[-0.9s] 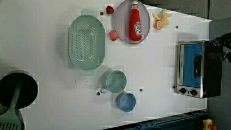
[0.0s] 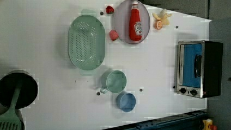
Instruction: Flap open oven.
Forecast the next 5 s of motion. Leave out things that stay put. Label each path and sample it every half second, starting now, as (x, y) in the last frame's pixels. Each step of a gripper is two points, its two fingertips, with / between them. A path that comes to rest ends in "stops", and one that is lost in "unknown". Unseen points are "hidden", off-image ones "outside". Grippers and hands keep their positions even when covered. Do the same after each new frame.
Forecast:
blue oven door with black handle: (191, 66) (191, 66) (191, 66) (191, 66) (191, 66) (191, 66) (191, 66) (191, 66) (190, 66) (184, 66) (178, 66)
robot gripper: outside (214, 86)/(214, 84) (213, 82)/(213, 80) (213, 76)/(213, 73) (208, 71)/(208, 69) (201, 68)/(201, 66) (199, 67)/(199, 65) (198, 66)/(198, 65) (194, 66)/(194, 65) (184, 67)/(184, 65) (171, 67)/(171, 65)

